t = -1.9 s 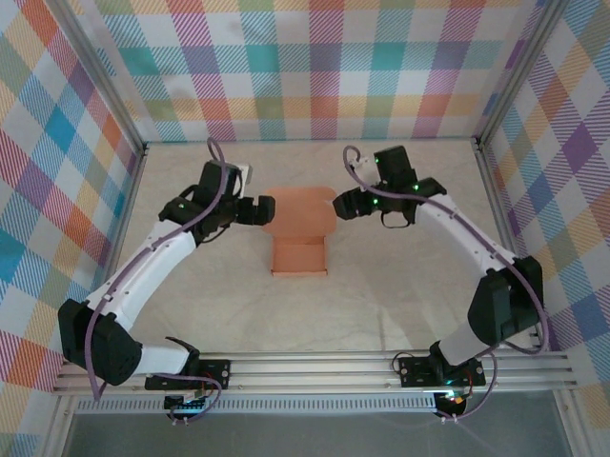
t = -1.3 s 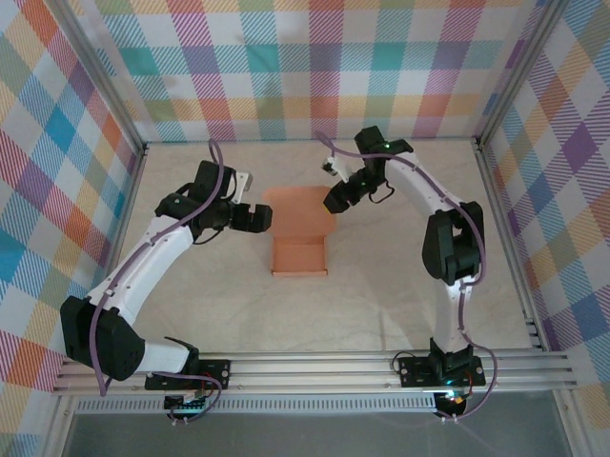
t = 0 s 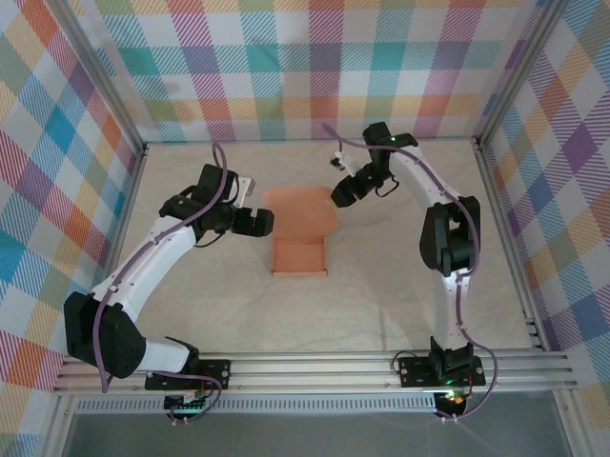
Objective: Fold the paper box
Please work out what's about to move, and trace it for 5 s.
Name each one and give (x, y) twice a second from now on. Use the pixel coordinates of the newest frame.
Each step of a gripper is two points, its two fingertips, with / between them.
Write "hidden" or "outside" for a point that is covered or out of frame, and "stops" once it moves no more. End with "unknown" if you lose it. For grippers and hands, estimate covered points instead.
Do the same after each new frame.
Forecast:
pink paper box: (299, 229) (299, 229) (301, 235) (301, 237) (301, 231) (299, 224) (299, 218) (302, 222) (304, 228) (304, 236) (303, 243)
robot's left gripper: (235, 217)/(267, 222) (235, 219)/(267, 224) (235, 215)/(267, 220) (255, 201)/(273, 214) (260, 217)/(269, 224) (265, 219)/(265, 219) (267, 203)/(267, 203) (276, 207)/(276, 207) (279, 212)/(279, 212) (277, 223)/(277, 223) (275, 234)/(275, 234)
robot's right gripper: (332, 204)/(339, 197) (330, 210)/(332, 208) (331, 215)/(331, 215) (330, 212)/(330, 211) (330, 211)/(330, 211) (330, 210)/(330, 210) (329, 196)/(329, 196) (330, 206)/(330, 206) (332, 211)/(333, 212) (330, 224)/(330, 224) (328, 234)/(329, 234)

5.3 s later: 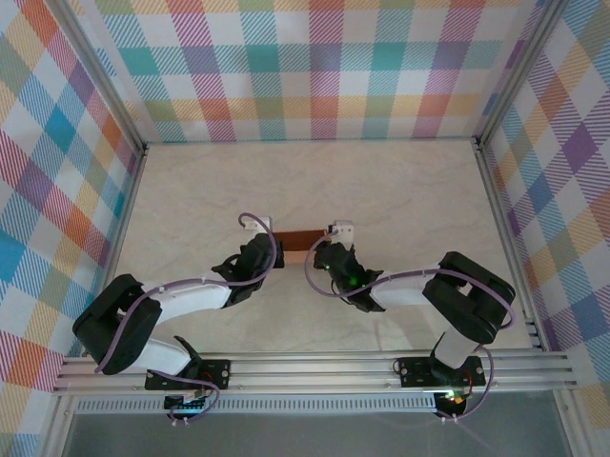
pink paper box: (300, 247) (297, 245) (295, 246) (295, 247) (298, 249) (300, 250) (299, 252) (299, 249) (299, 243) (299, 238) (298, 233)
robot's left gripper: (271, 239)/(271, 239) (266, 241)/(266, 241) (266, 242)/(266, 242) (257, 250)/(269, 251) (232, 260)/(263, 263) (240, 250)/(266, 245) (267, 253)/(277, 250) (267, 250)/(273, 247) (269, 245)/(272, 242) stops
robot's right gripper: (324, 238)/(326, 238) (319, 252)/(346, 247) (323, 214)/(350, 216) (314, 224)/(339, 232) (315, 235)/(337, 242) (319, 241)/(331, 244) (316, 242)/(332, 246) (315, 240)/(332, 248) (315, 241)/(330, 251) (314, 238)/(328, 250) (312, 239)/(320, 247)

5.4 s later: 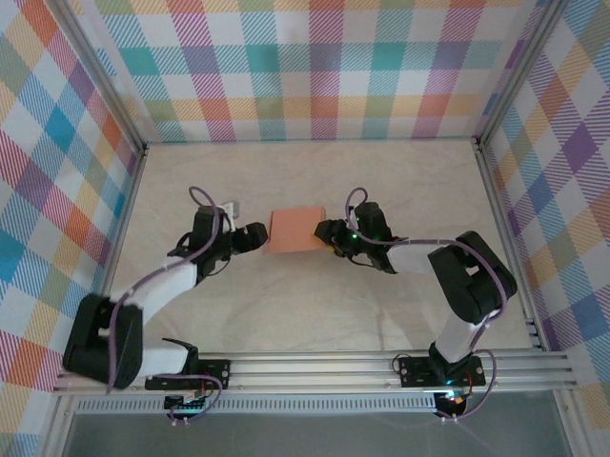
pink paper box: (297, 229) (301, 225) (303, 225) (304, 224) (305, 225) (307, 233) (305, 248) (302, 267) (303, 271) stops
robot's left gripper: (246, 237)/(265, 232) (262, 237)/(288, 261) (269, 226)/(283, 247) (273, 225)/(282, 238) (276, 230)/(282, 240) (279, 238)/(286, 250) (274, 251)/(281, 265) (272, 270)/(277, 284) (273, 277)/(277, 290) stops
robot's right gripper: (314, 232)/(321, 239) (321, 227)/(328, 235) (320, 228)/(327, 236) (320, 227)/(327, 236) (319, 225)/(328, 238) (344, 217)/(359, 228) (348, 232)/(366, 224) (337, 245)/(345, 234) (327, 257)/(330, 250) (328, 258)/(331, 253) (331, 257)/(332, 257)

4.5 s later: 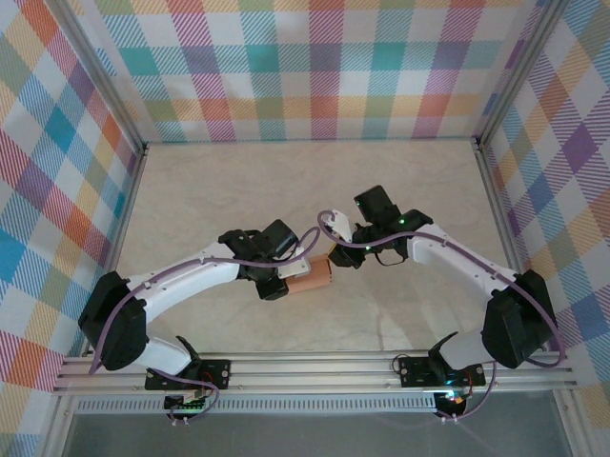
pink paper box: (304, 275) (305, 272) (306, 269) (307, 265) (306, 264) (307, 262) (309, 260) stops
robot's left gripper: (274, 276)/(279, 289) (275, 275)/(280, 288) (278, 272)/(284, 284) (280, 270)/(287, 281) (280, 269)/(288, 279) (280, 268)/(288, 278) (282, 266)/(291, 276) stops
robot's right gripper: (329, 258)/(331, 253) (331, 257)/(332, 257) (330, 248)/(330, 248) (329, 244)/(329, 244) (329, 243)/(329, 243) (327, 240)/(327, 240) (332, 249)/(337, 246) (337, 235)/(347, 230) (337, 239)/(342, 232) (335, 237)/(338, 231) (337, 236)/(341, 226)

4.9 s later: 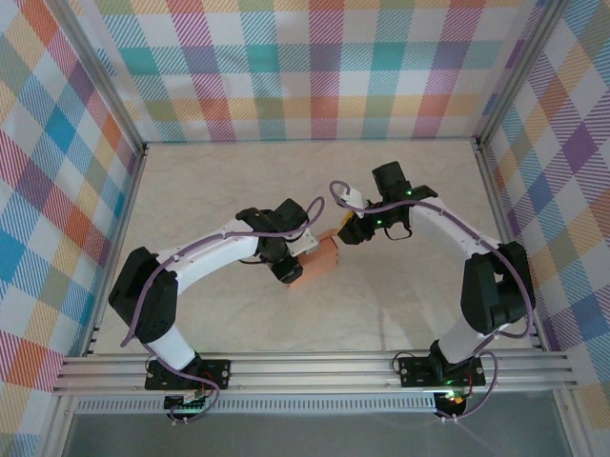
robot's left gripper: (284, 265)/(292, 275) (285, 265)/(292, 275) (286, 264)/(293, 275) (288, 263)/(295, 273) (290, 262)/(297, 272) (290, 262)/(298, 272) (282, 261)/(298, 280) (271, 246)/(294, 268) (273, 255)/(284, 261) (276, 257)/(285, 262) (280, 259)/(286, 262)
robot's right gripper: (337, 236)/(342, 226) (336, 235)/(337, 233) (337, 235)/(337, 235) (341, 237)/(341, 237) (342, 239)/(342, 239) (343, 244)/(343, 244) stops

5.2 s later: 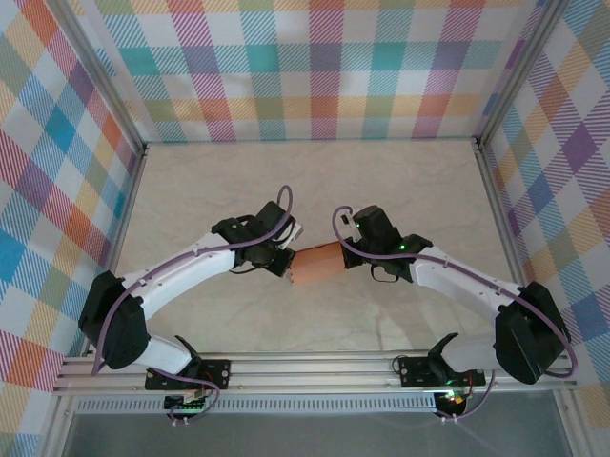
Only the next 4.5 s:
robot's left gripper: (283, 260)/(284, 261) (288, 254)/(288, 254) (289, 249)/(289, 249) (289, 247)/(289, 247) (292, 244)/(292, 244) (289, 250)/(289, 250) (289, 251)/(289, 251) (295, 252)/(295, 252) (292, 254)/(299, 255) (281, 259)/(309, 259)
robot's right gripper: (345, 247)/(345, 247) (346, 246)/(347, 246) (346, 247)/(346, 247) (346, 247)/(346, 247) (347, 247)/(347, 246) (345, 246)/(345, 246) (343, 248)/(346, 247) (339, 241)/(360, 234) (343, 246)/(359, 247) (344, 245)/(359, 247)

